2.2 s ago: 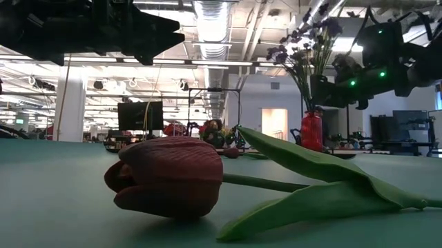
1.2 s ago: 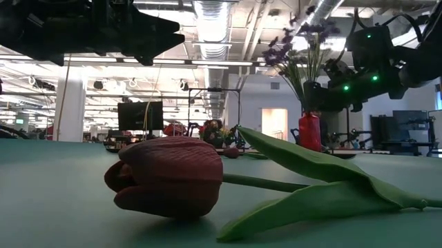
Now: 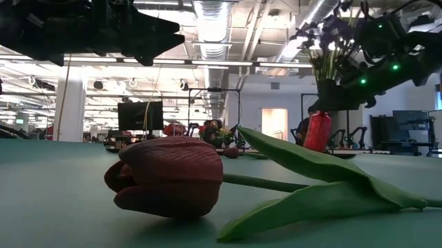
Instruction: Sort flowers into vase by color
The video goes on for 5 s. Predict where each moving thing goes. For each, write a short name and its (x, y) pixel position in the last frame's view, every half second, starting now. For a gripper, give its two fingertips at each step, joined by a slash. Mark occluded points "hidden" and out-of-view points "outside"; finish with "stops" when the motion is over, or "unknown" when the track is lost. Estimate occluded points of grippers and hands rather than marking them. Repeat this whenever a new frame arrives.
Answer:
bunch of purple flowers: (329, 55) (320, 57) (310, 59) stops
robot's right gripper: (312, 110)/(322, 111) (303, 109)/(313, 111) (299, 106)/(310, 107) (300, 107)/(310, 109) (305, 111)/(315, 110) (307, 110)/(316, 110) (318, 116)/(326, 121) (353, 52)/(346, 75) outside/(404, 85) outside/(414, 180) outside/(407, 238)

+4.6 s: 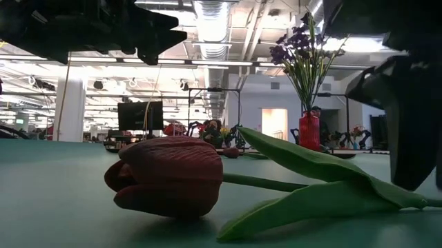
dark red tulip: (274, 183) (271, 183) (294, 124) (325, 50) (363, 22) (374, 21) (375, 16) (372, 24) (354, 38) (353, 44) (347, 48)
robot's left gripper: (187, 36)/(179, 25) (187, 38)/(179, 27) (187, 38)/(179, 28) (187, 40)/(179, 32) (187, 42)/(179, 34) (186, 47)/(178, 40) (187, 49)/(180, 42) (189, 52)/(184, 46) (192, 46)/(187, 39) (191, 45)/(185, 37) (206, 50)/(201, 42)
robot's right gripper: outside/(408, 193) outside (356, 137)/(356, 137) (339, 39)/(339, 39) outside outside (375, 17)/(375, 17) (378, 33)/(378, 33) (355, 53)/(355, 53) (355, 63)/(355, 63) (349, 61)/(349, 61)

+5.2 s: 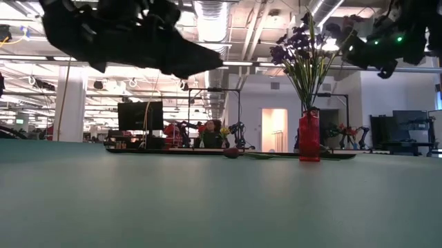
dark red tulip: (345, 50) (332, 54) (330, 51) (326, 51) (325, 53) (328, 49) (327, 47) (323, 49) (319, 55) (317, 59) (316, 63)
robot's left gripper: (222, 64)/(219, 59) (257, 95)/(263, 91) (283, 116)/(291, 112) (285, 113)/(294, 111) (282, 114)/(291, 113) stops
robot's right gripper: (343, 59)/(343, 59) (328, 61)/(328, 61) (324, 60)/(324, 60) (321, 62)/(321, 62) (321, 56)/(321, 56) (324, 52)/(324, 52) (320, 53)/(320, 53) (316, 55)/(316, 55) (314, 63)/(314, 63) (312, 70)/(312, 70) (311, 79)/(311, 79)

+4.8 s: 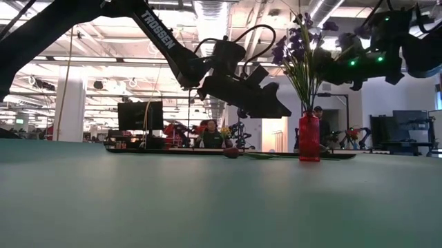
dark red tulip: (317, 61) (315, 66) (315, 69) (314, 70) (314, 71) (315, 71) (317, 70) (322, 67) (325, 66) (325, 61) (318, 63)
bunch of purple flowers: (304, 61) (306, 62) (305, 63) (303, 64) (302, 64) (302, 63) (302, 62) (306, 60) (310, 57) (311, 54) (298, 58)
robot's right gripper: (311, 75)/(311, 75) (311, 84)/(311, 84) (311, 92)/(311, 92) (310, 96)/(310, 96) (307, 98)/(309, 99) (307, 96)/(310, 97) (307, 90)/(314, 93) (308, 86)/(318, 91) (312, 83)/(322, 87) (309, 78)/(319, 82) (303, 84)/(313, 88)

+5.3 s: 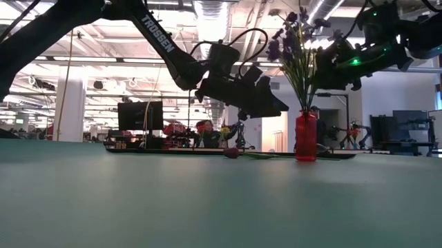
dark red tulip: (318, 63) (319, 61) (320, 59) (320, 58) (320, 59) (320, 59) (320, 60) (322, 56) (326, 52) stops
bunch of purple flowers: (298, 58) (301, 56) (304, 54) (304, 53) (308, 52) (311, 51) (308, 52) (308, 47) (312, 45) (314, 43) (316, 40)
robot's left gripper: (282, 114)/(288, 110) (282, 113)/(289, 108) (289, 101)/(296, 100) (285, 103)/(297, 102) (304, 112)/(320, 112) (305, 123)/(323, 126) (307, 126)/(320, 128) (312, 126)/(322, 126) (307, 123)/(314, 123) (311, 126)/(316, 125) (319, 119)/(323, 116)
robot's right gripper: (303, 83)/(313, 87) (306, 74)/(316, 78) (306, 76)/(316, 81) (306, 76)/(316, 81) (306, 76)/(316, 81) (305, 75)/(315, 80) (305, 76)/(315, 81) (307, 82)/(316, 85) (311, 71)/(320, 75) (317, 79)/(322, 80) (315, 72)/(324, 77)

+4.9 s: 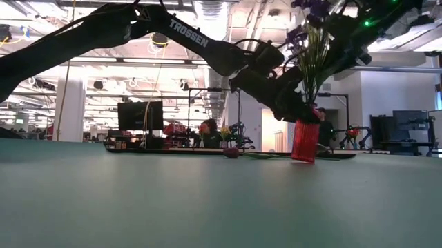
robot's right gripper: (315, 71)/(323, 76) (316, 73)/(326, 77) (320, 75)/(323, 76) (320, 77)/(327, 80) (313, 71)/(328, 81) (313, 65)/(332, 79) (313, 54)/(332, 71) (322, 70)/(335, 75) (329, 78)/(332, 74) (326, 81)/(324, 69) (322, 64)/(333, 51)

